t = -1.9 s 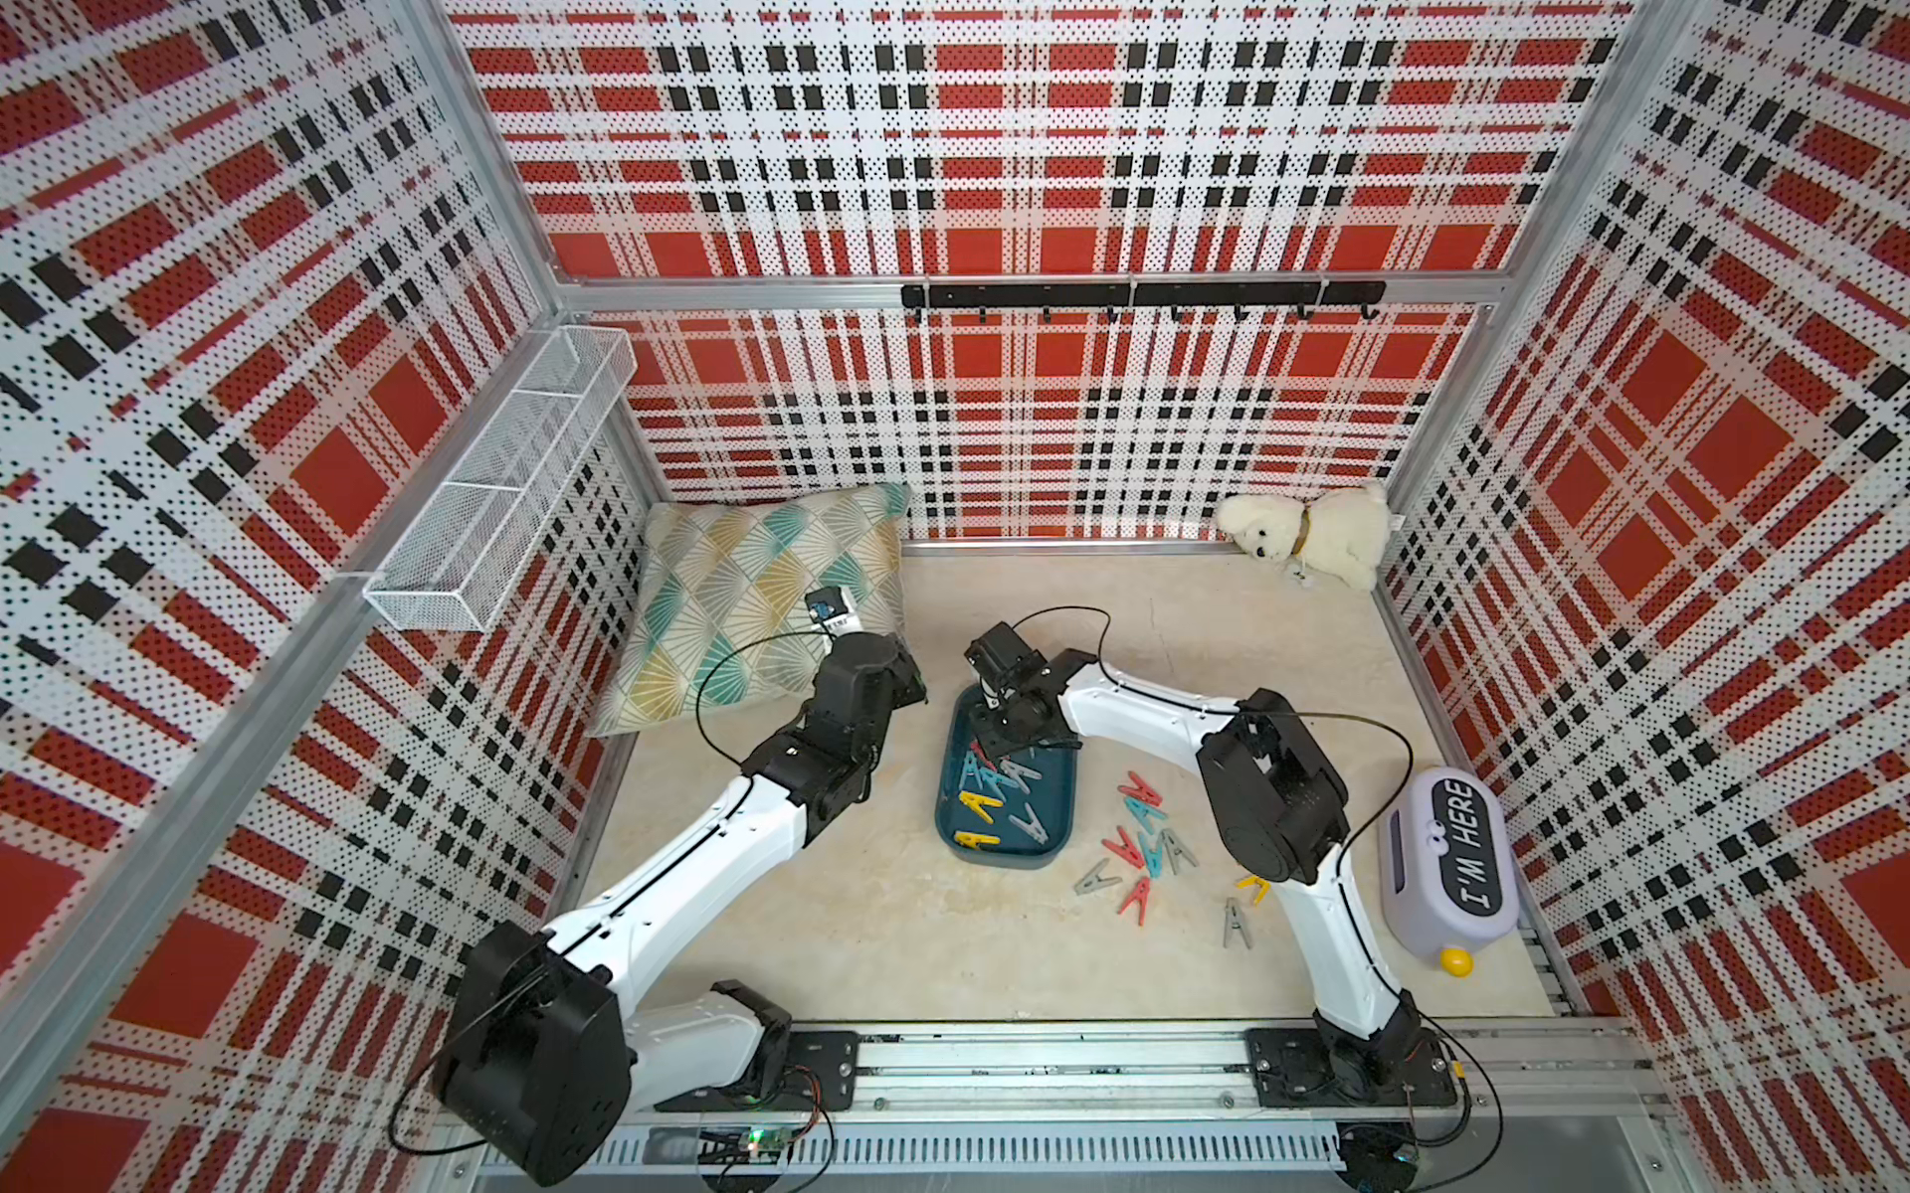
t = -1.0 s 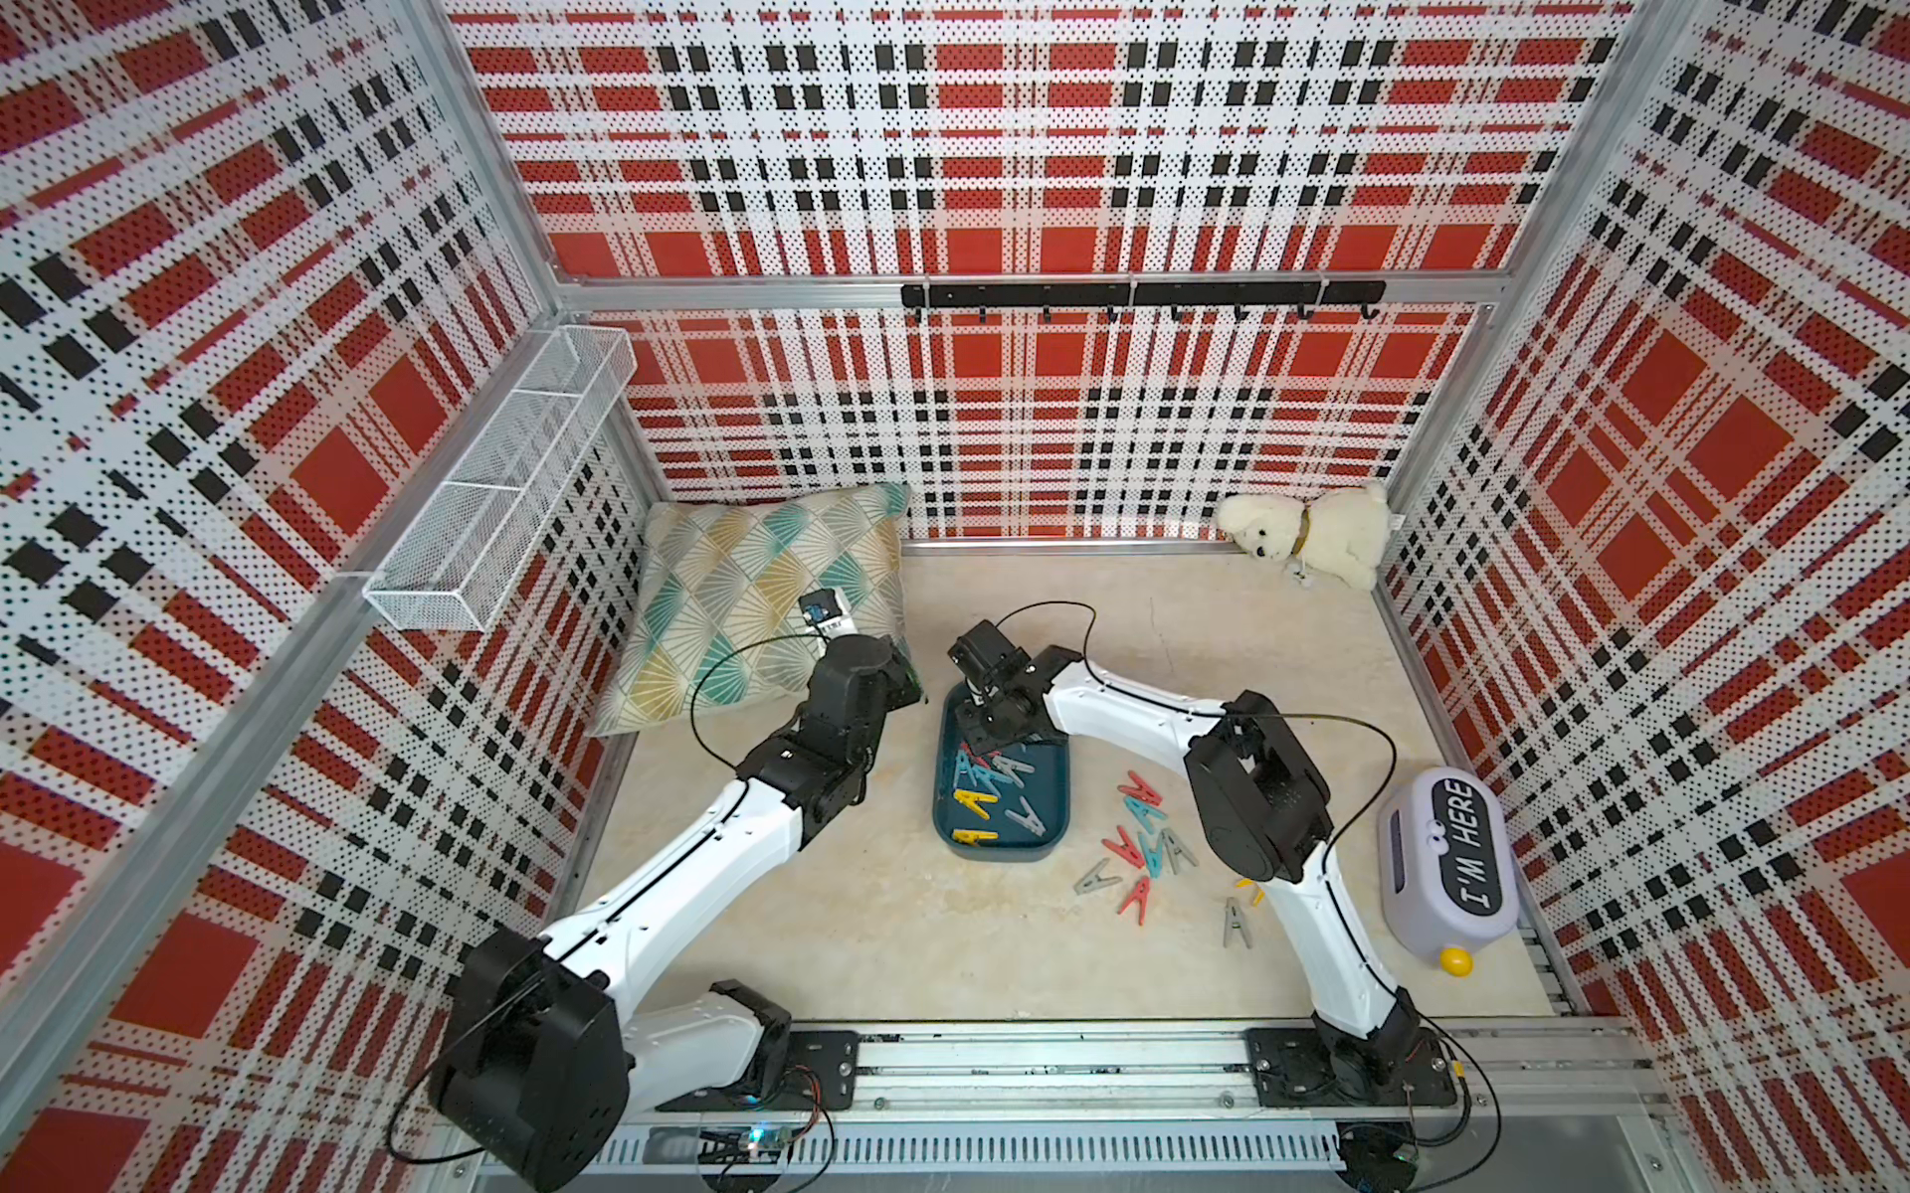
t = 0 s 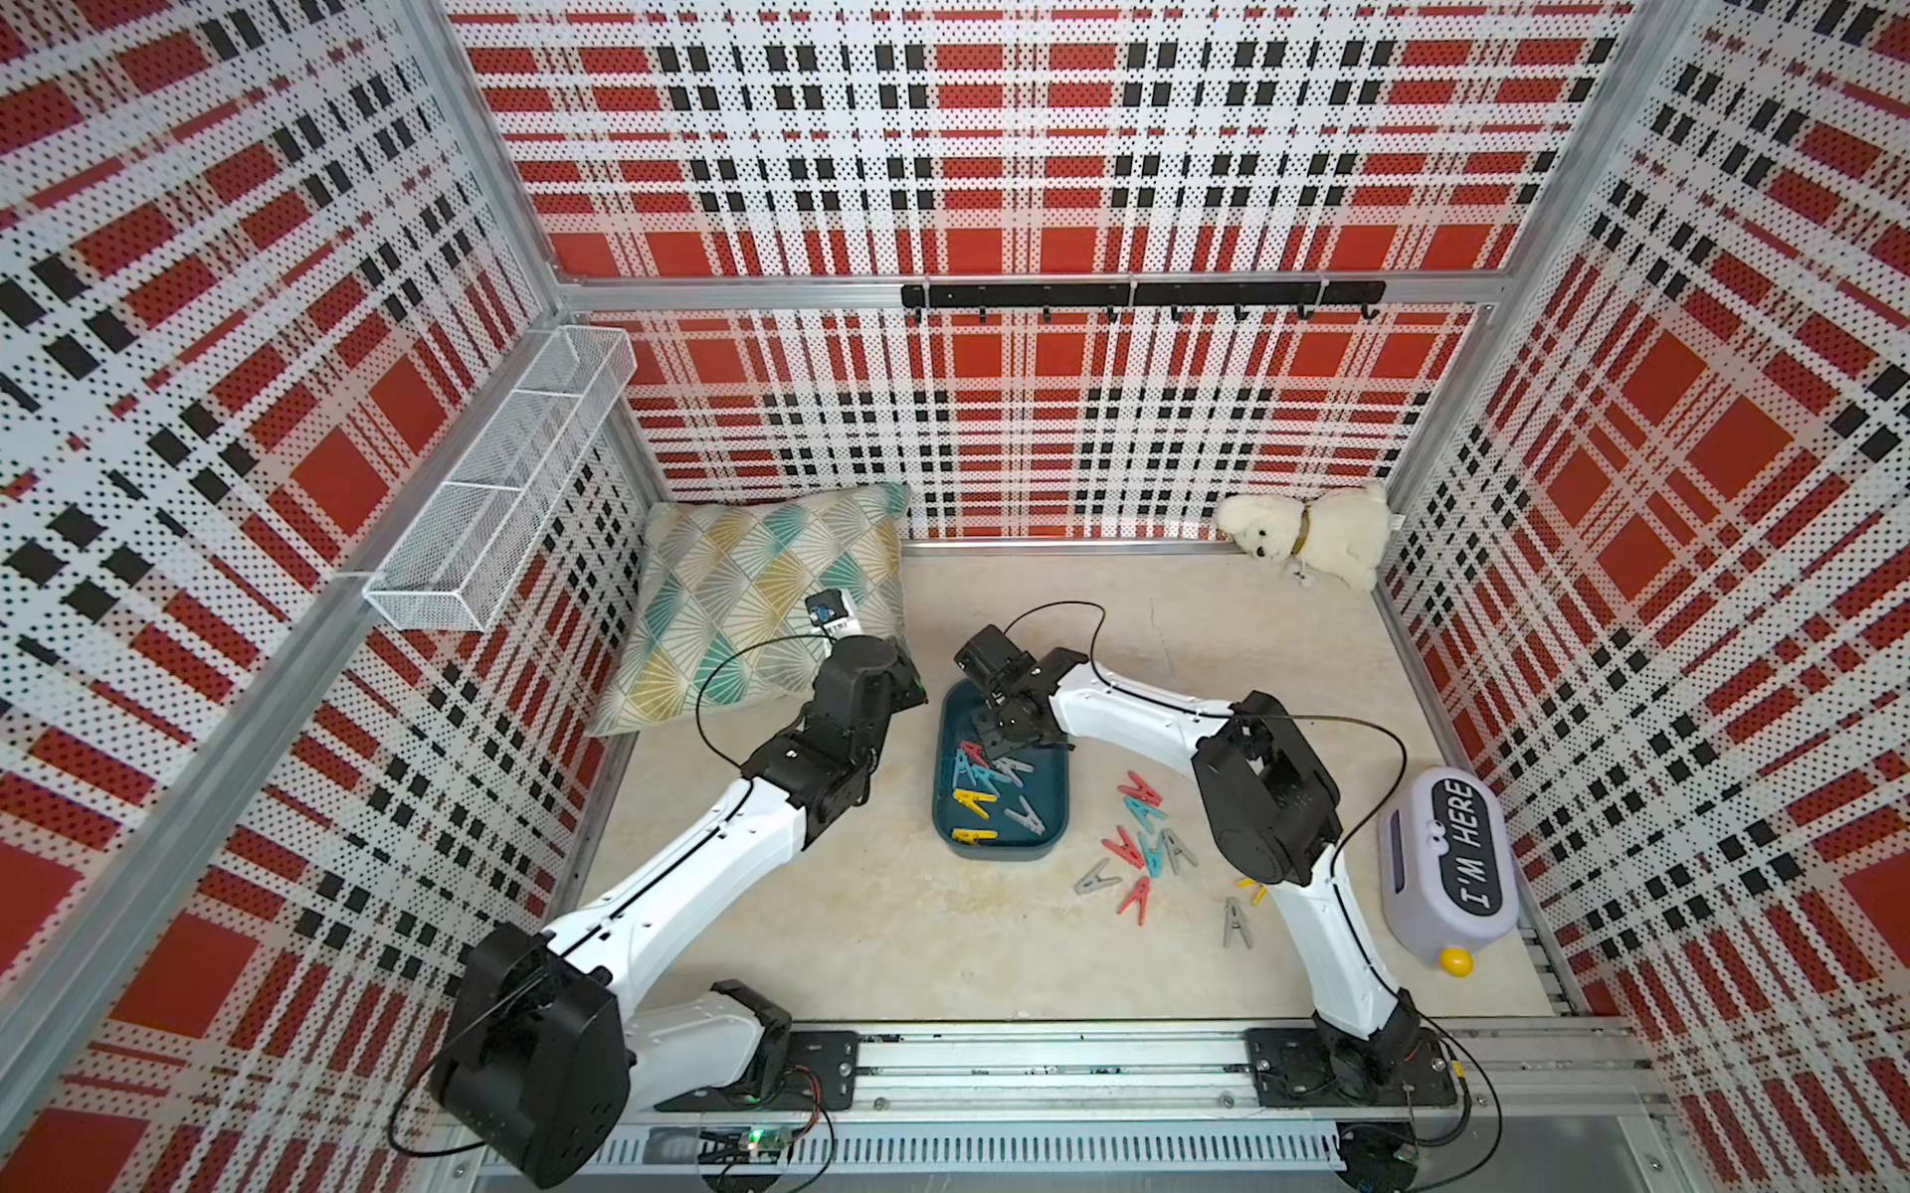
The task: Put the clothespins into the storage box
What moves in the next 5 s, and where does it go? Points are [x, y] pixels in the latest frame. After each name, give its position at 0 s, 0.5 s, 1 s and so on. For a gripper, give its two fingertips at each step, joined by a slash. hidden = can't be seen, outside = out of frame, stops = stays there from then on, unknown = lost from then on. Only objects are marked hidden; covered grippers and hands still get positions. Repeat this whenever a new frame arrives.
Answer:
robot's left gripper: [876, 650]/[897, 643] [876, 650]/[897, 644] [876, 651]/[897, 644] [881, 642]/[901, 635] [894, 649]/[915, 643] [926, 660]/[947, 656] stops
robot's right gripper: [1001, 734]/[1004, 733] [987, 722]/[991, 721] [992, 736]/[996, 734] [991, 739]/[1004, 734] [1045, 732]/[1065, 727] [1140, 767]/[1164, 765] [1152, 783]/[1176, 782] [1145, 794]/[1169, 793] [1135, 772]/[1156, 771] stops

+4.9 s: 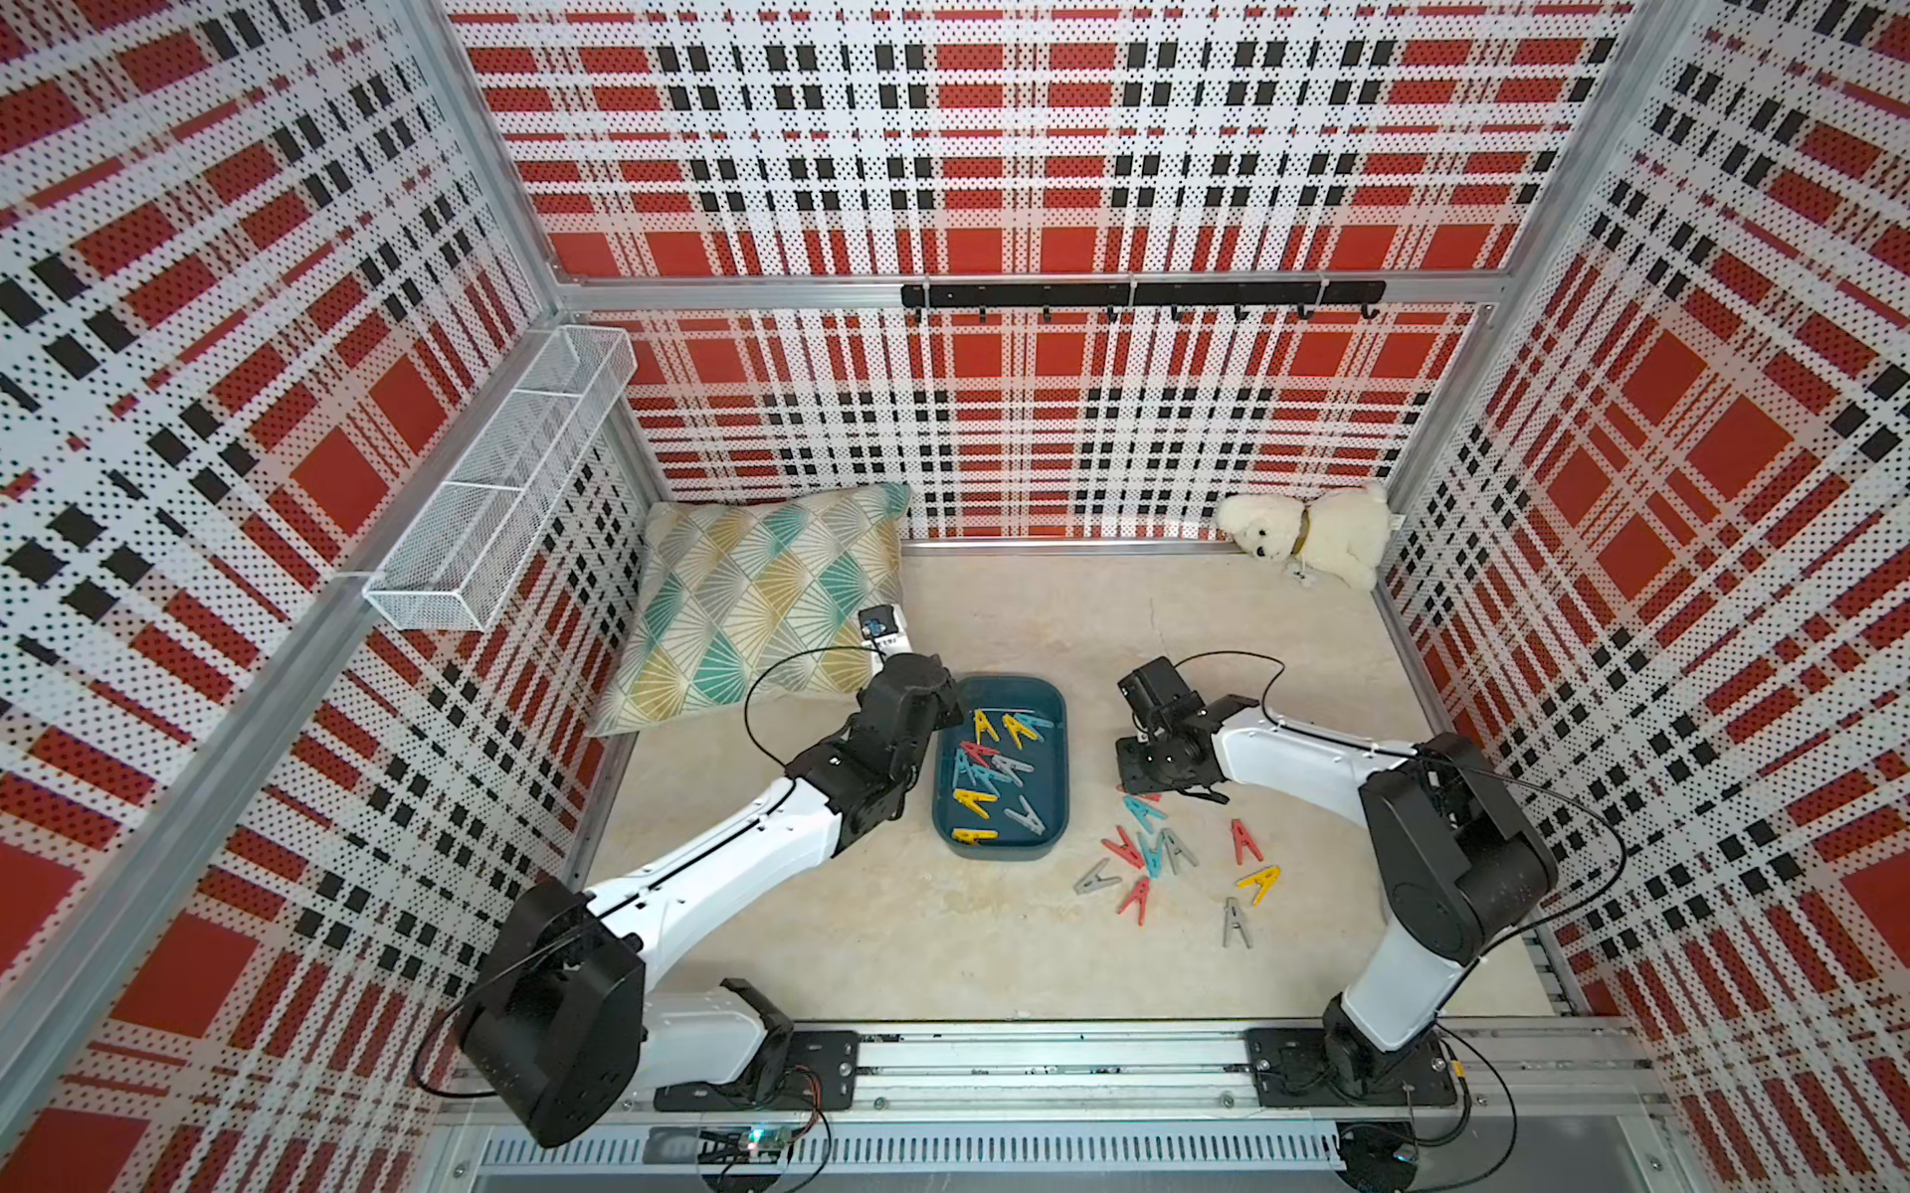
red clothespin: hidden hidden [1140, 790] [1125, 743] [1028, 748] stops
robot's left gripper: [919, 666]/[939, 661] [913, 666]/[934, 661] [898, 672]/[918, 666] [888, 669]/[908, 662] [889, 672]/[910, 665] [885, 674]/[905, 667] [883, 673]/[903, 667] [881, 673]/[902, 667] [875, 674]/[895, 667] [877, 676]/[898, 669] [895, 674]/[916, 668]
robot's right gripper: [1130, 774]/[1150, 772] [1127, 777]/[1146, 775] [1134, 770]/[1137, 770] [1113, 716]/[1116, 716] [1001, 714]/[1003, 713] [1004, 716]/[1006, 715] [1013, 724]/[1015, 723] [1018, 731]/[1020, 730] [1016, 733]/[1025, 727] [1046, 713]/[1059, 708] [1207, 812]/[1228, 813]

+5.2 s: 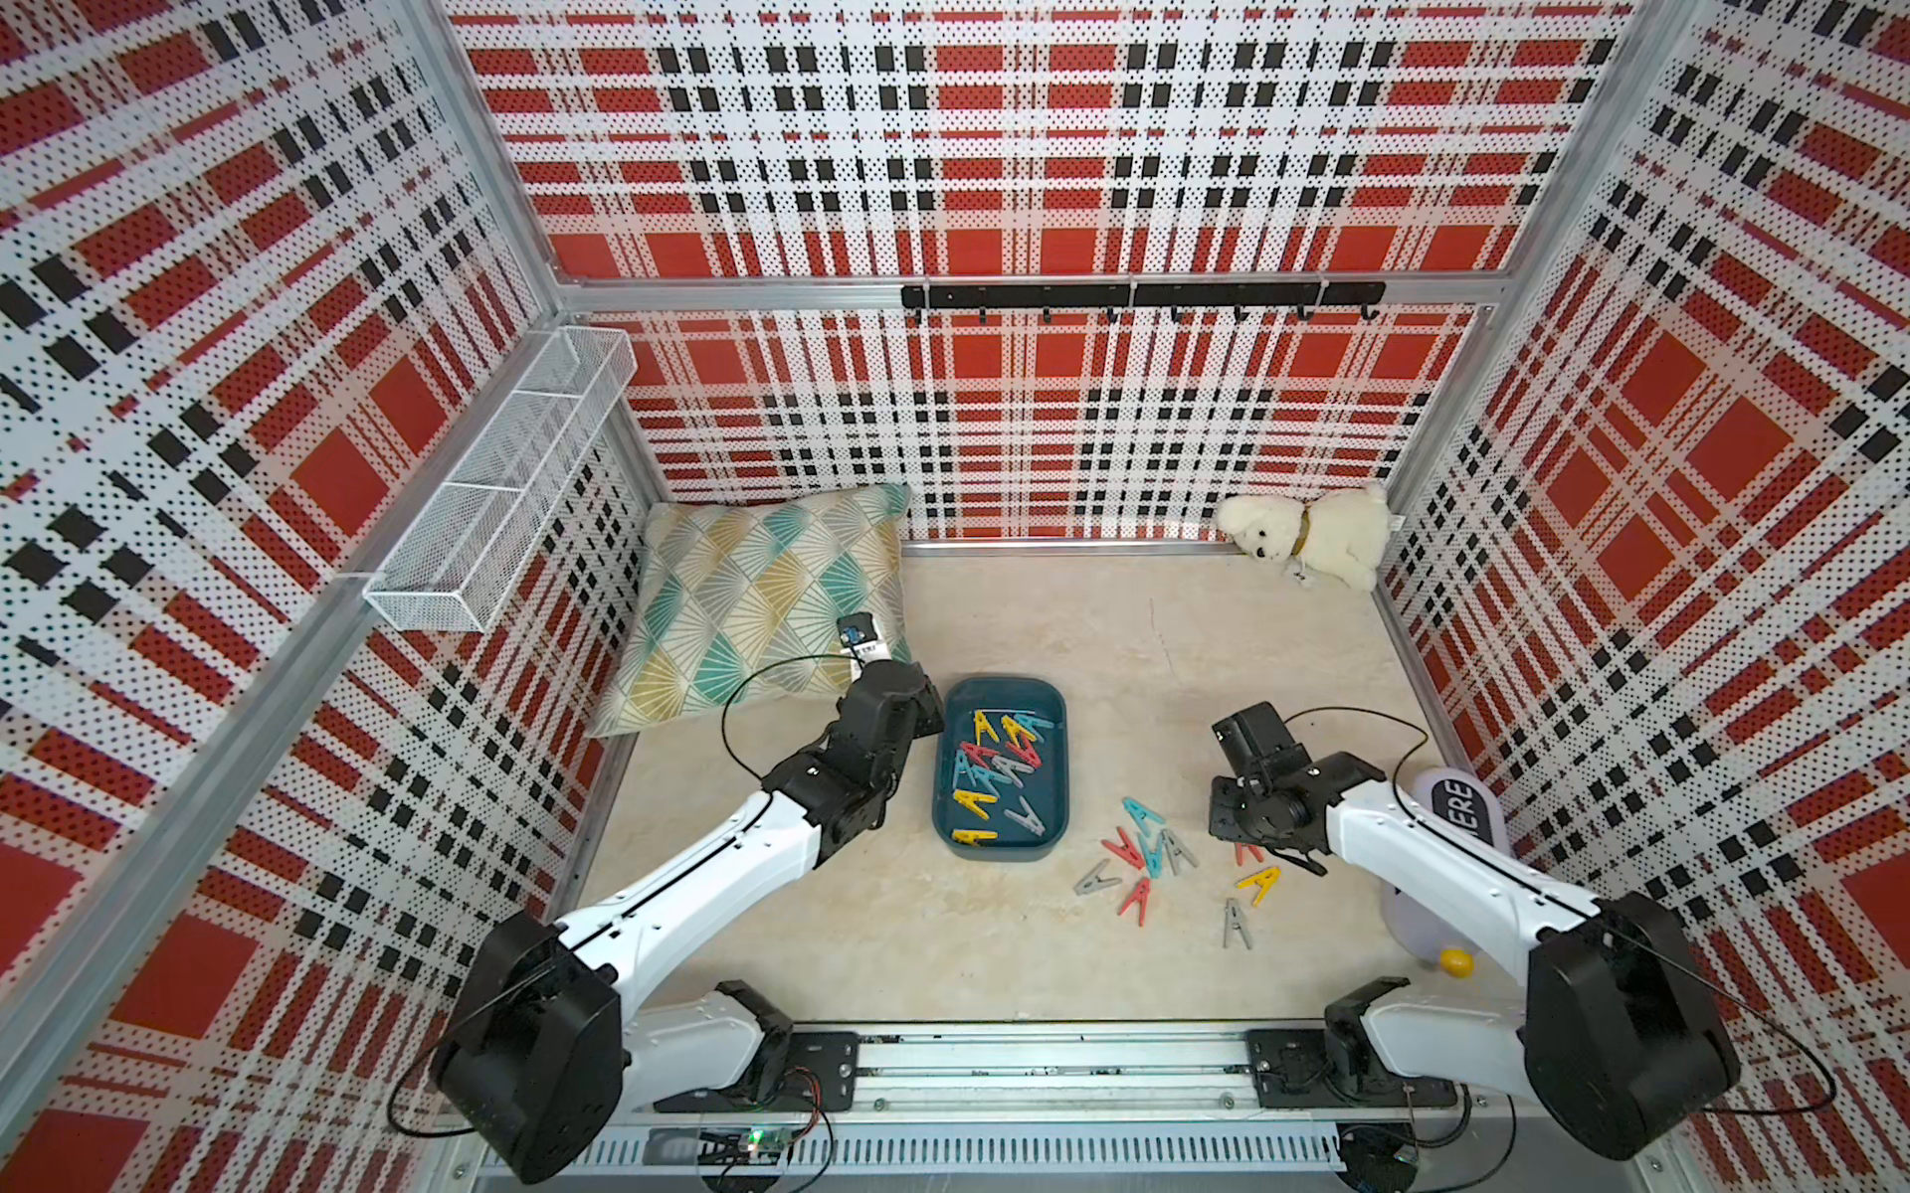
robot's right gripper: [1224, 817]/[1245, 821] [1229, 854]/[1246, 859] [1229, 841]/[1232, 841] [1101, 716]/[1104, 715] [994, 723]/[997, 722] [959, 734]/[962, 733] [952, 731]/[955, 731] [947, 741]/[949, 741] [976, 733]/[979, 733] [970, 732]/[973, 732] [957, 732]/[959, 732]

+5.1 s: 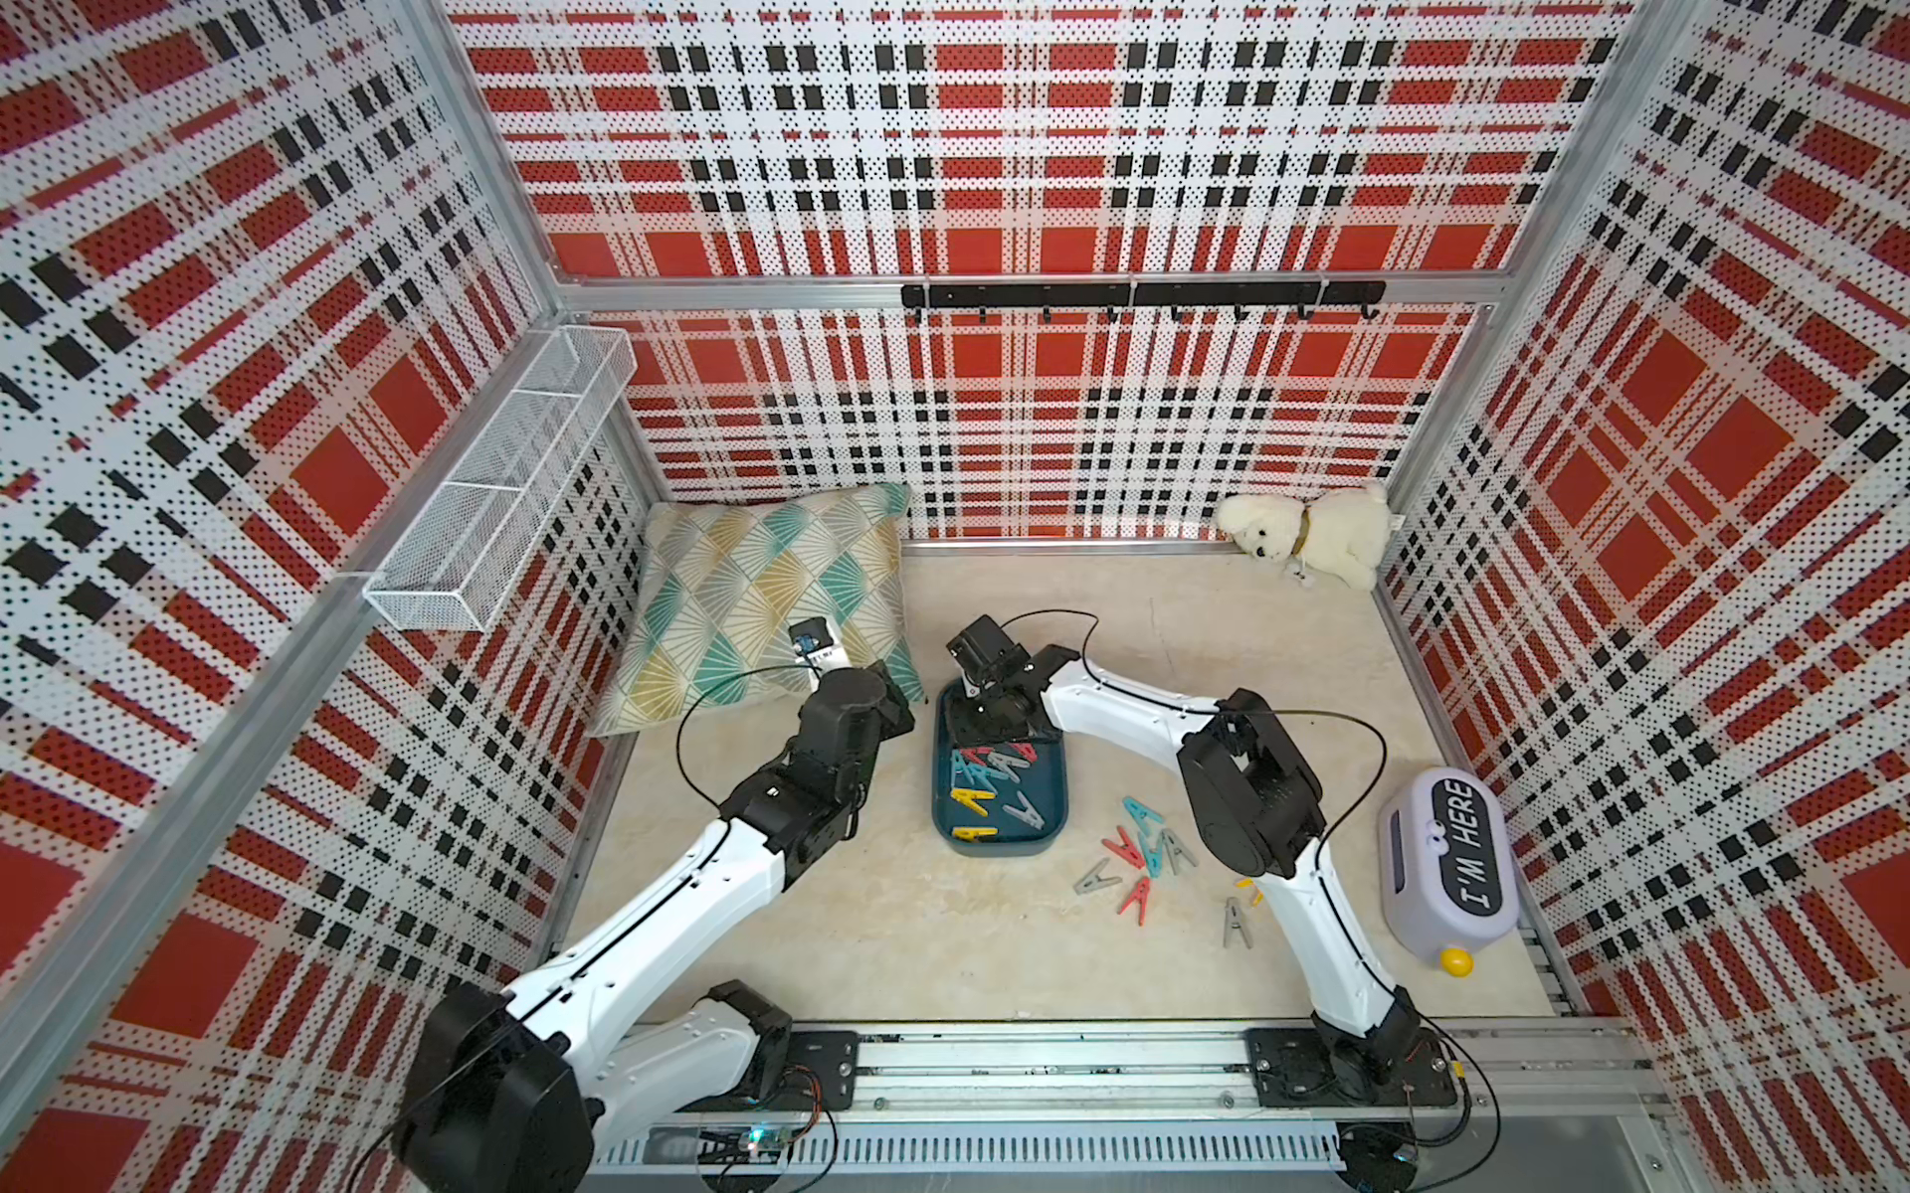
robot's right gripper: [958, 732]/[961, 732] [967, 732]/[971, 732] [962, 730]/[977, 729] [1008, 713]/[1022, 712] [994, 702]/[1006, 700] [998, 714]/[1005, 713] [998, 714]/[1005, 713] [991, 712]/[999, 711] [985, 714]/[992, 713] [1061, 691]/[1075, 690] [1157, 801]/[1174, 801]

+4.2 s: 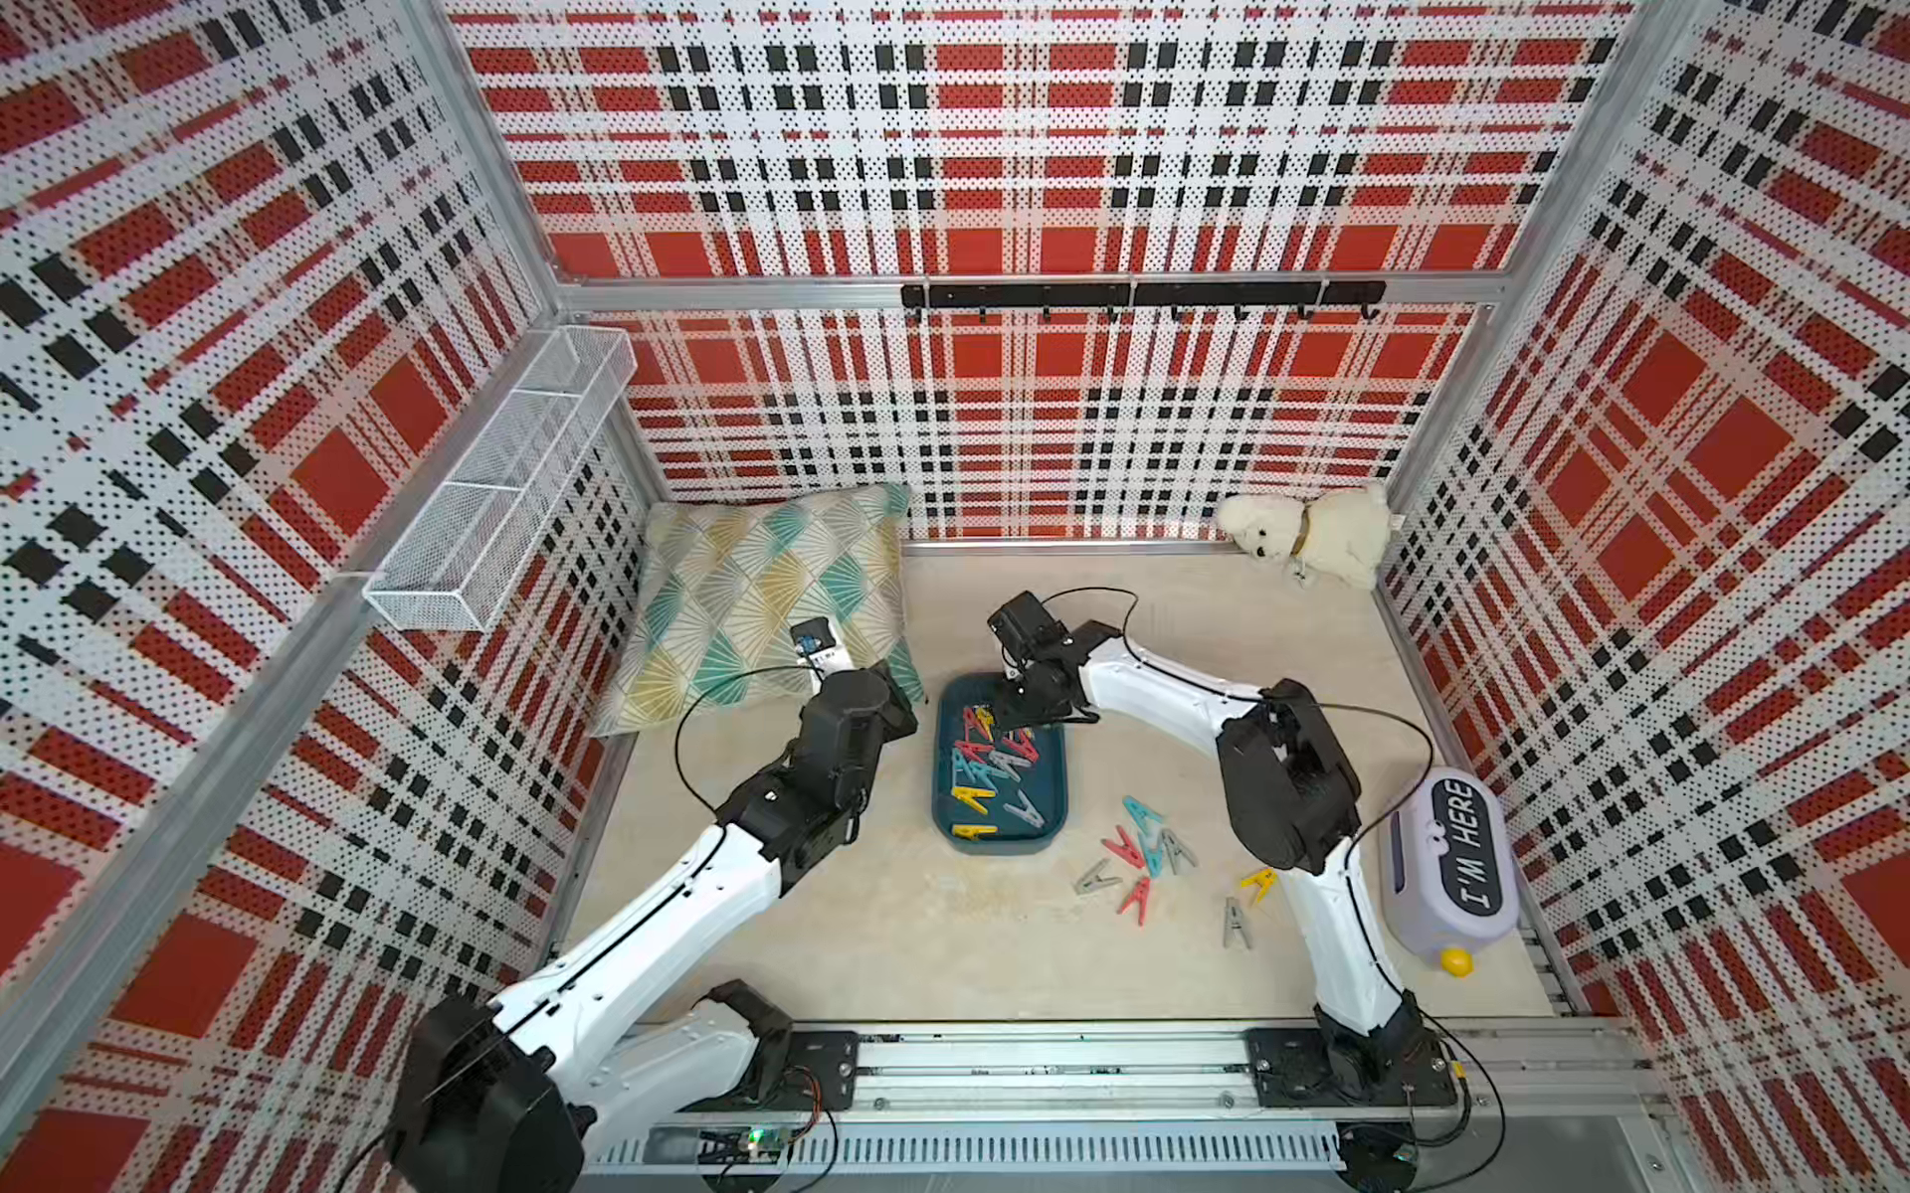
teal clothespin: [1140, 811] [1140, 811] [1140, 811] [1140, 811] hidden hidden hidden hidden hidden [1054, 707] hidden
robot's right gripper: [997, 716]/[1008, 714] [1137, 749]/[1154, 749] [1153, 802]/[1170, 801] [1145, 813]/[1163, 811] [1147, 813]/[1165, 810] [1137, 809]/[1149, 808] [1115, 784]/[1129, 783] [1126, 801]/[1141, 799] [1131, 801]/[1135, 801] [1103, 733]/[1105, 733] [1003, 787]/[1006, 785]

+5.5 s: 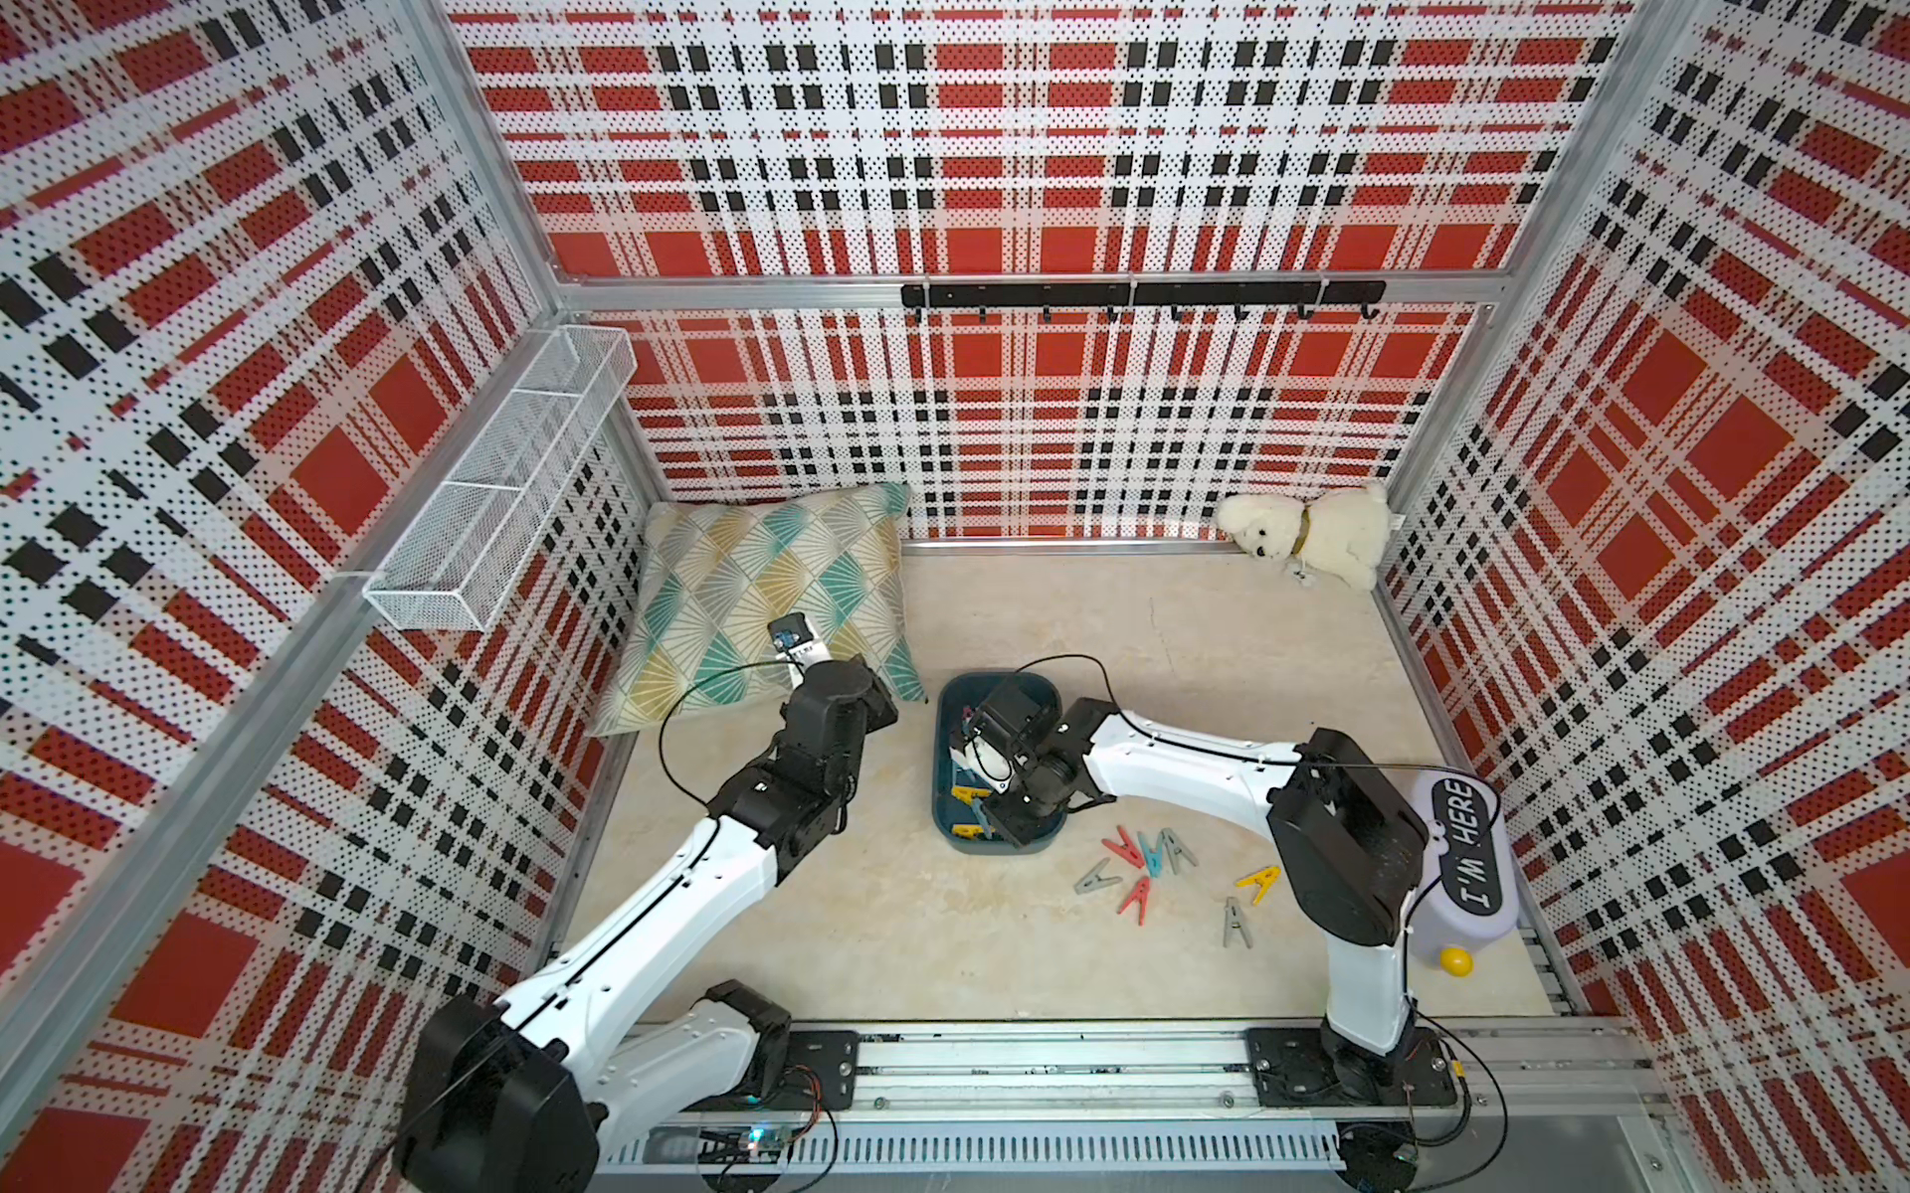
robot's right gripper: [1001, 830]/[1003, 827] [986, 838]/[989, 833] [982, 834]/[988, 823] [1028, 747]/[1041, 735] [1134, 826]/[1153, 820] [1115, 835]/[1130, 829] [1120, 837]/[1127, 835] [1103, 752]/[1107, 751] [1021, 735]/[1025, 733] [1002, 789]/[1006, 786] [999, 803]/[1012, 793]

